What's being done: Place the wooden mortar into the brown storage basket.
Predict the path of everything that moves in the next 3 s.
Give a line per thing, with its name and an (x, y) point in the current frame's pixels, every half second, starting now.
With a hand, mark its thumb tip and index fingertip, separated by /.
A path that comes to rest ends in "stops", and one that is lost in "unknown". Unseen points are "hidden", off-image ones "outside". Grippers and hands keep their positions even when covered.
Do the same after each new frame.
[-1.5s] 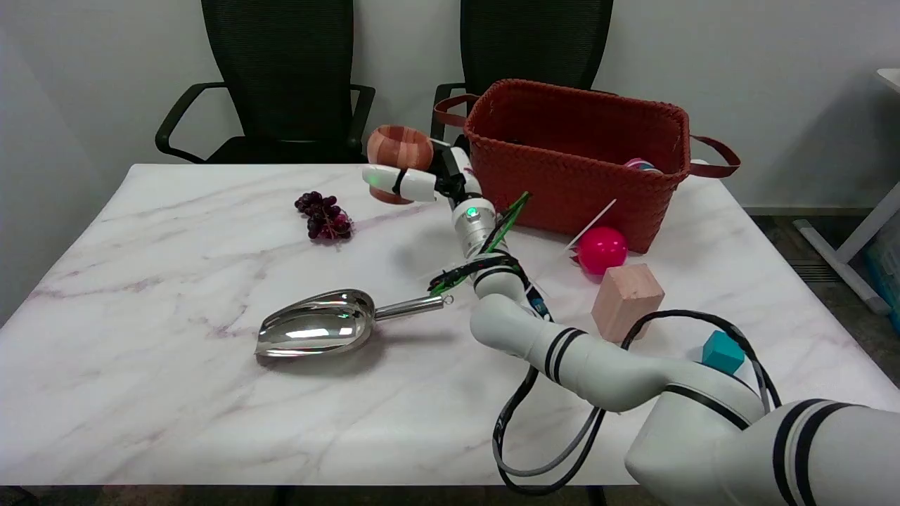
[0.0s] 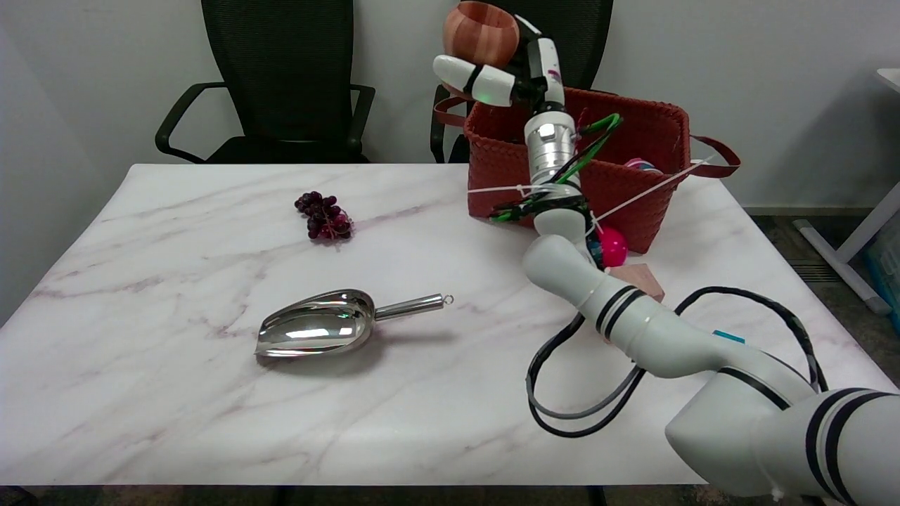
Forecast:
wooden mortar: (480, 41) (501, 55) (526, 82) (558, 129) (581, 167) (570, 176) (570, 176)
robot hand: (436, 65)/(498, 17) (461, 76)/(519, 23) (484, 92)/(540, 32) (503, 115)/(563, 45) (519, 135)/(586, 53) (526, 114)/(600, 33) (547, 100)/(622, 0)

